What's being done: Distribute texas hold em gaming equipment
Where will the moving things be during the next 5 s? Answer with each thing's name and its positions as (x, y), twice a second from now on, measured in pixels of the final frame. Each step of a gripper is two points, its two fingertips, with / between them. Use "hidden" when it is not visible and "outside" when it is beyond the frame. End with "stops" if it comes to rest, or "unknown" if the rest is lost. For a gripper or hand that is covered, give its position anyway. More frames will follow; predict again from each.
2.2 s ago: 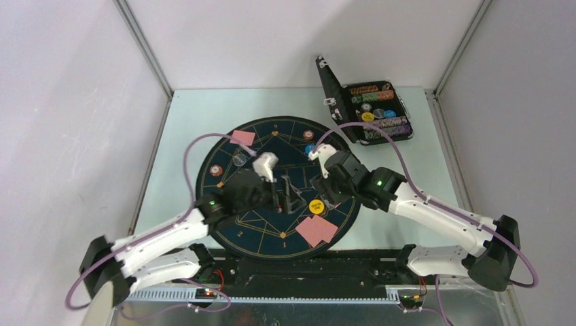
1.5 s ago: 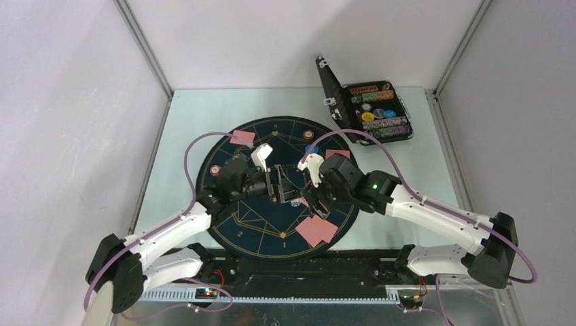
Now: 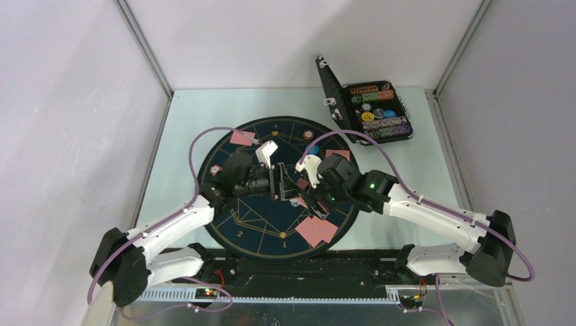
deck of red-backed cards: (311, 198) (312, 198) (313, 198) (314, 195) (316, 192) (319, 187) (318, 188) (314, 194) stops
red-backed playing card: (306, 192) (299, 189) (292, 185) (264, 156) (239, 124) (245, 138) stops
left gripper: (298, 187)/(300, 193) (290, 186)/(291, 190) (282, 184)/(283, 187) (258, 157)/(259, 160) (234, 121)/(235, 124) (238, 131)/(235, 136) (247, 131)/(233, 144) (296, 179)/(295, 186) (304, 185)/(304, 195) stops
right gripper: (305, 194)/(321, 216) (305, 193)/(322, 215) (306, 193)/(323, 215) (309, 190)/(325, 212) (311, 187)/(326, 208) (313, 183)/(328, 204) (312, 184)/(328, 205) (308, 189)/(324, 211) stops

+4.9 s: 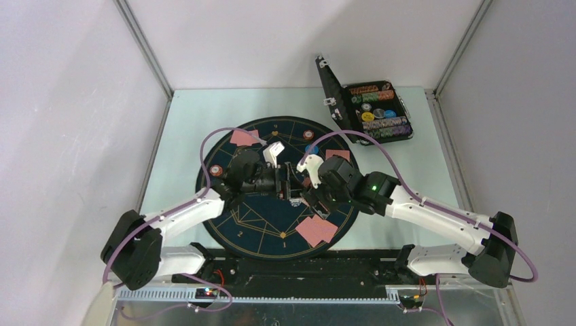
deck of red-backed cards: (311, 197) (311, 197) (314, 195) (317, 192) (320, 189) (323, 187) (323, 186) (320, 188) (316, 192) stops
red-backed playing card: (310, 193) (307, 189) (284, 176) (271, 160) (302, 152) (327, 150) hidden hidden (337, 158) stops
left gripper: (304, 185)/(304, 194) (301, 186)/(302, 190) (277, 177)/(277, 180) (262, 163)/(262, 166) (293, 150)/(292, 153) (319, 144)/(317, 149) (310, 146)/(303, 155) (301, 161)/(295, 170) (302, 182)/(301, 189) (308, 182)/(308, 192) (309, 179)/(309, 189)
right gripper: (305, 193)/(322, 215) (306, 193)/(322, 215) (308, 191)/(324, 212) (311, 187)/(327, 209) (314, 183)/(329, 206) (317, 181)/(331, 203) (318, 180)/(332, 202) (315, 183)/(330, 205) (311, 187)/(326, 210) stops

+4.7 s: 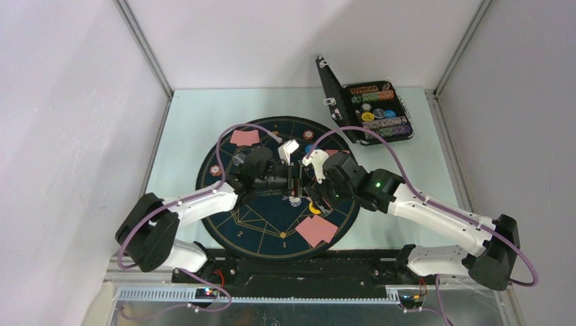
deck of red-backed cards: (316, 193) (316, 193) (316, 193) (316, 193) (316, 193) (316, 193) (316, 193) (316, 193) (319, 189) (327, 178) (324, 174)
red-backed face card: (315, 192) (314, 191) (312, 189) (310, 187) (310, 186) (301, 179) (287, 173) (262, 166) (247, 143) (245, 171) (242, 178)
red-backed number card: hidden hidden hidden hidden hidden hidden hidden (316, 193) (319, 189) (327, 178) (324, 174)
left gripper: (311, 180)/(311, 192) (308, 178)/(307, 186) (298, 177)/(297, 184) (289, 176)/(286, 182) (295, 181)/(294, 187) (290, 177)/(290, 181) (278, 172)/(279, 176) (257, 166)/(256, 170) (242, 143)/(242, 147) (240, 172)/(241, 176) (243, 180)/(244, 184)
right gripper: (310, 188)/(326, 211) (310, 188)/(326, 211) (310, 188)/(326, 211) (310, 188)/(326, 211) (310, 188)/(326, 211) (310, 188)/(326, 211) (310, 188)/(326, 211) (310, 188)/(326, 211) (313, 184)/(328, 206) (319, 172)/(331, 195) (313, 166)/(324, 188)

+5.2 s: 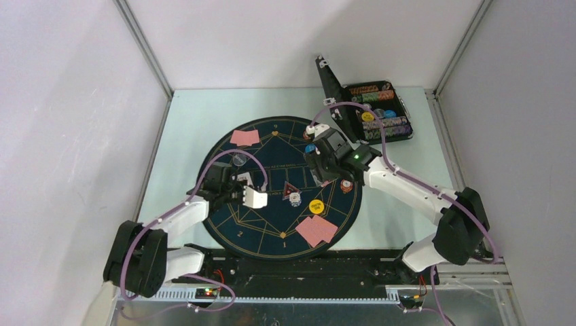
deck of red-backed cards: (322, 172) (323, 171) (323, 179) (322, 189) (320, 197) (317, 201) (317, 201) (317, 201) (316, 201) (316, 200) (318, 196)
red-backed number card: (322, 172) (323, 171) (323, 179) (322, 189) (320, 197) (316, 200) (316, 198) (315, 197) (311, 192) (301, 183) (282, 166)
left gripper: (245, 184)/(246, 188) (248, 181)/(247, 191) (244, 135)/(239, 156) (255, 120)/(245, 143) (287, 168)/(280, 179) (306, 187)/(306, 197) (311, 186)/(310, 198) (308, 189)/(307, 198) (305, 190)/(305, 195) (295, 184)/(295, 187) (275, 168)/(275, 172)
right gripper: (310, 163)/(320, 185) (307, 162)/(318, 183) (308, 170)/(320, 191) (312, 182)/(324, 204) (314, 192)/(328, 215) (311, 197)/(327, 219) (311, 197)/(327, 220) (311, 197)/(328, 221) (311, 197)/(328, 222) (311, 197)/(328, 221) (313, 193)/(328, 217)

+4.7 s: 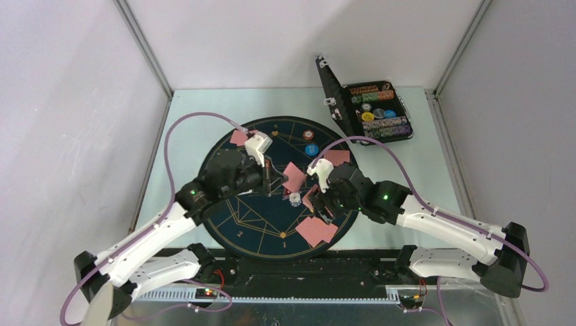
deck of red-backed cards: (316, 200) (320, 192) (321, 185) (309, 176) (308, 174) (308, 174) (324, 187) (323, 198) (319, 200) stops
red-backed number card: (293, 176) (271, 156) (258, 167) (261, 181) (261, 181) (261, 181) (261, 181) (261, 181) hidden hidden hidden
red-backed number card: (316, 200) (320, 192) (321, 185) (309, 176) (308, 174) (308, 174) (324, 187) (323, 198) (319, 199) stops
left gripper: (287, 177)/(287, 181) (265, 160)/(264, 163) (254, 169)/(255, 173) (263, 182)/(264, 187) (266, 181)/(265, 192) (266, 159)/(264, 191) (248, 125)/(265, 152) (286, 166)/(277, 178) (305, 187)/(304, 196) (312, 187)/(312, 198) (314, 188)/(313, 198)
right gripper: (311, 196)/(328, 220) (315, 190)/(328, 214) (315, 180)/(327, 201) (300, 168)/(312, 189) (298, 165)/(309, 186) (298, 165)/(309, 186) (316, 180)/(329, 203) (318, 194)/(333, 217) stops

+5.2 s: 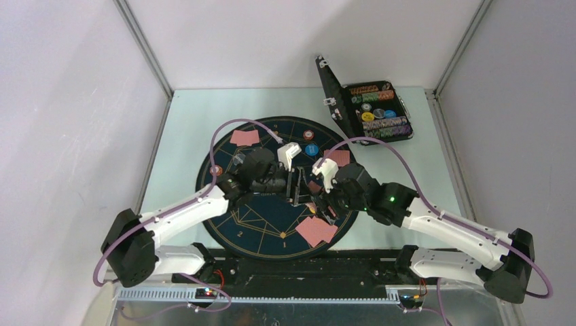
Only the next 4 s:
deck of red-backed cards: (319, 200) (319, 200) (319, 198) (322, 191) (327, 178) (329, 174) (328, 174) (329, 174) (335, 176)
red-backed number card: (316, 194) (307, 185) (287, 168) (276, 156) (276, 170) (277, 178) stops
left gripper: (311, 189)/(311, 196) (302, 186)/(302, 190) (281, 170)/(281, 173) (271, 158)/(271, 162) (275, 172)/(276, 176) (283, 181)/(284, 186) (285, 177)/(283, 191) (279, 157)/(280, 189) (236, 97)/(275, 142)
right gripper: (315, 197)/(331, 222) (315, 197)/(331, 221) (316, 195)/(331, 220) (318, 187)/(331, 211) (320, 172)/(331, 193) (319, 166)/(330, 186) (317, 165)/(327, 186) (318, 165)/(328, 186) (323, 166)/(334, 186)

